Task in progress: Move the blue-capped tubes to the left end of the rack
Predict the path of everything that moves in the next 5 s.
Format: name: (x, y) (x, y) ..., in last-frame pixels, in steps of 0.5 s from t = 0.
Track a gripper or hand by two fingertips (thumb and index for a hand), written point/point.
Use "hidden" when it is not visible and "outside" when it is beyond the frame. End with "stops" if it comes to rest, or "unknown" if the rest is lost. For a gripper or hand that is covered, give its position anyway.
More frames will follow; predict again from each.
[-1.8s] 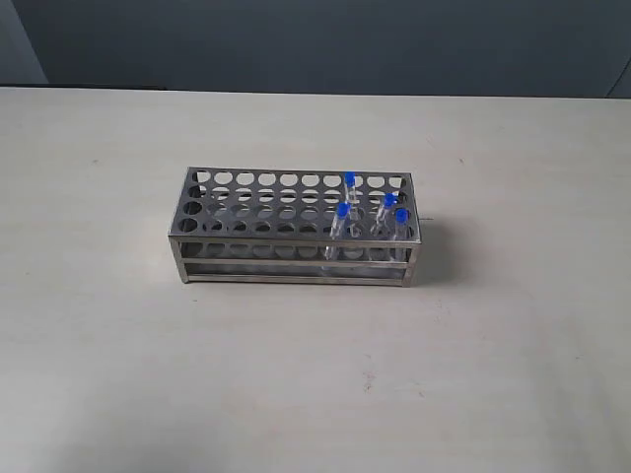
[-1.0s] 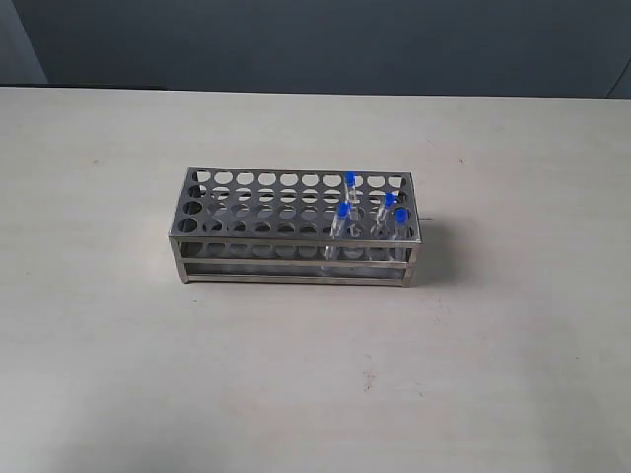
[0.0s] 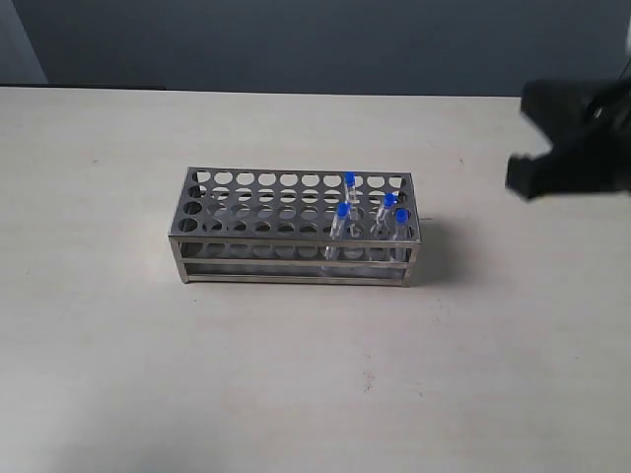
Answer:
blue-capped test tube: (398, 240) (398, 240) (398, 240) (398, 240) (398, 240) (399, 239) (400, 237) (404, 228) (410, 212) (384, 195) (310, 174)
robot's right gripper: (533, 93)/(533, 93) (458, 207)/(474, 198) (403, 238)/(446, 208) (383, 217)/(424, 192) (382, 224)/(422, 198) (390, 221)/(417, 204) (399, 219)/(410, 213) (399, 219)/(410, 213) (409, 209)/(420, 203) (414, 142)/(427, 134) (251, 41)/(263, 33)

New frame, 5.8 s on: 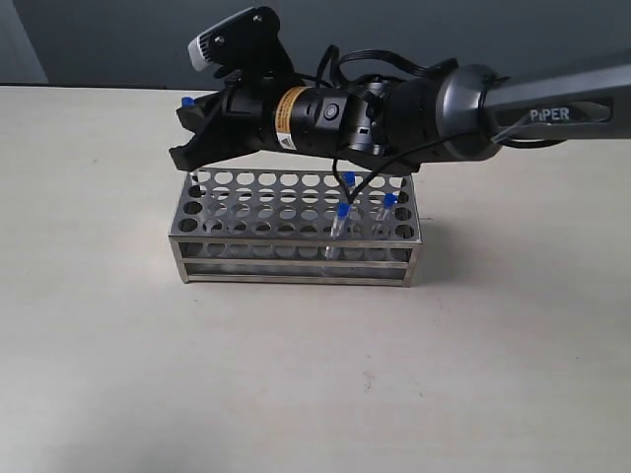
blue-capped test tube: (192, 141) (198, 162) (201, 180) (202, 190) stops
blue-capped test tube: (379, 224) (379, 224) (379, 224) (379, 224) (379, 224) (379, 224) (379, 224) (379, 224) (379, 224) (378, 224) (374, 191)
human hand: outside outside outside outside outside outside (10, 387)/(33, 370) (28, 371)/(45, 348) (31, 346)/(42, 318) (29, 339)/(38, 309) (38, 353)/(44, 321)
robot's right gripper: (183, 112)/(194, 105) (192, 120)/(203, 113) (187, 155)/(197, 148) (177, 149)/(205, 132) outside (374, 136)/(409, 125) (384, 176)/(418, 167) (380, 175)/(415, 165) (367, 207)/(399, 196) (355, 193)/(386, 182) (372, 192)/(382, 189)

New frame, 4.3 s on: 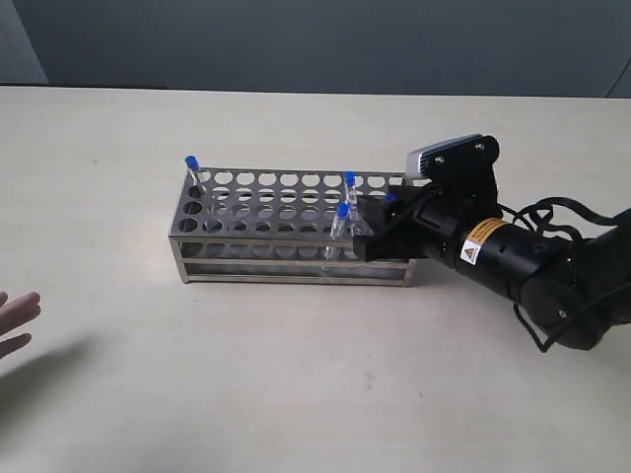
blue-capped test tube: (379, 224) (377, 224) (369, 142) (362, 61) (254, 112) (189, 153) (190, 185) (197, 204) stops
human hand: (29, 338)/(38, 310) (31, 341)/(38, 307) (49, 371)/(52, 341) (67, 401)/(66, 374) (49, 424)/(67, 392) (35, 429)/(65, 384) (37, 428)/(66, 380) (39, 429)/(69, 382) (40, 442)/(74, 395) stops
robot's right gripper: (360, 199)/(392, 188) (371, 193)/(382, 189) (377, 161)/(387, 158) (350, 17)/(363, 12) (174, 95)/(186, 88) (169, 111)/(180, 104) (164, 156)/(174, 149) (139, 112)/(174, 92) (313, 102)/(347, 88) (344, 152)/(376, 141) (338, 156)/(369, 145)

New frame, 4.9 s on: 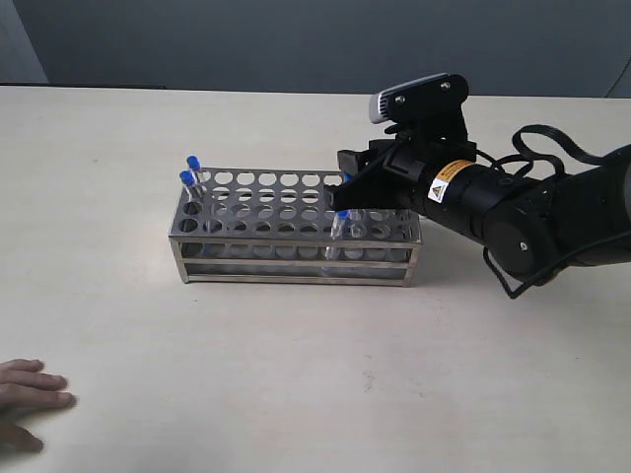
blue-capped test tube: (353, 205) (353, 205) (352, 205) (351, 204) (339, 163) (263, 124) (173, 165) (177, 187) (187, 210) (192, 219) (192, 220)
human hand: (40, 446)/(73, 400) (40, 446)/(73, 400) (40, 446)/(73, 400) (40, 446)/(73, 400) (40, 446)/(73, 400) (40, 446)/(73, 400) (40, 446)/(73, 400) (40, 446)/(73, 400) (40, 446)/(73, 400) (41, 431)/(74, 399) outside
robot's right gripper: (341, 155)/(373, 144) (333, 170)/(363, 158) (327, 170)/(357, 157) (326, 180)/(352, 168) (338, 137)/(349, 133) (229, 51)/(242, 45) (136, 145)/(147, 137) (146, 146)/(157, 138) (156, 177)/(166, 169) (143, 158)/(176, 134) (222, 48)/(261, 27)

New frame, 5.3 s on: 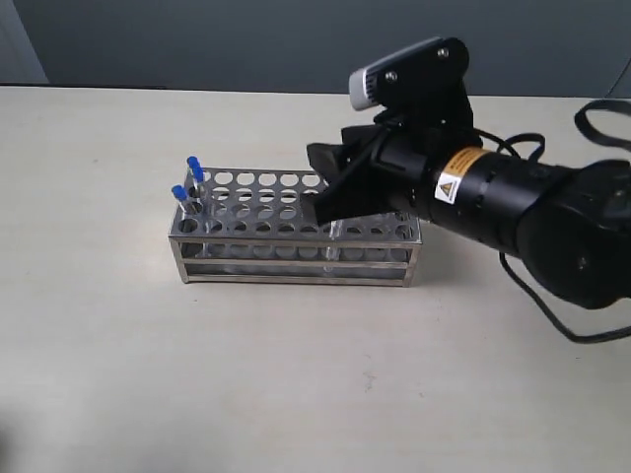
blue-capped test tube: (333, 236) (333, 236) (301, 207) (260, 172) (219, 136) (170, 186) (178, 201) (186, 211) (190, 219) (193, 227) (193, 228)
human hand: outside outside outside outside (0, 386)/(3, 365) (3, 368)/(21, 355) (21, 358)/(46, 347) (30, 356)/(64, 339) (21, 358)/(67, 340) (13, 360)/(71, 340) (20, 385)/(68, 383)
robot's right gripper: (313, 151)/(349, 134) (316, 194)/(360, 175) (328, 203)/(348, 194) (326, 158)/(339, 152) (183, 96)/(197, 87) (127, 160)/(140, 150) (153, 161)/(165, 151) (164, 187)/(175, 178) (157, 192)/(187, 171) (302, 44)/(302, 44) (455, 49)/(456, 48)

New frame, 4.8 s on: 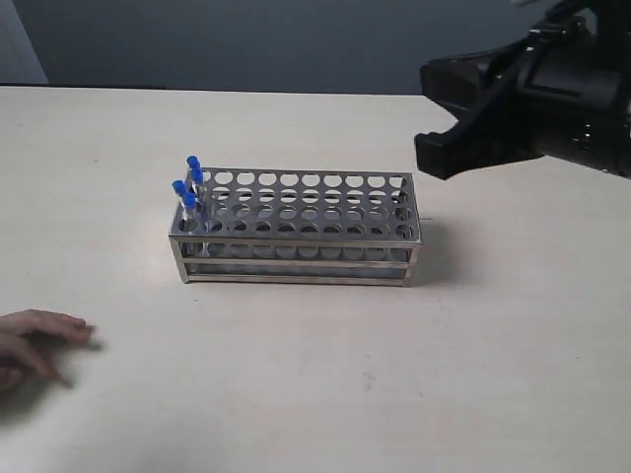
human hand: (19, 376)/(67, 382) (22, 398)/(69, 384) (22, 401)/(76, 375) (20, 394)/(72, 355) (21, 395)/(73, 359) (21, 396)/(73, 363) (21, 390)/(71, 354) (20, 387)/(74, 348) (18, 382)/(87, 335) (20, 383)/(84, 341) (28, 395)/(79, 364)
robot's right gripper: (431, 67)/(431, 67) (519, 49)/(520, 49) outside outside outside stops

